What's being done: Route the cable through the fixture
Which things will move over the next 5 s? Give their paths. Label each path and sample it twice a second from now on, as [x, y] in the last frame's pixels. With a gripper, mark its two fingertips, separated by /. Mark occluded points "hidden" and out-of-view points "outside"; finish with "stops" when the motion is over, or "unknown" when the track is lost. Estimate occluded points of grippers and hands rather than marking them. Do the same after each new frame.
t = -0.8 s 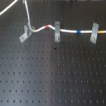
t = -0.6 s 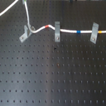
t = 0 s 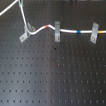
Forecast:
white cable with colored bands: [41, 29] [41, 28] [41, 29] [41, 29] [41, 29] [41, 29] [41, 31] [41, 31] [41, 31] stops
robot gripper: [20, 7]/[22, 6] [24, 10]/[27, 9] [25, 11]/[28, 10] [26, 12]/[28, 11] [26, 12]/[28, 12] [25, 13]/[27, 12] [24, 15]/[26, 15] [24, 16]/[26, 15] [22, 16]/[25, 15] [23, 16]/[25, 16] [22, 20]/[24, 19]

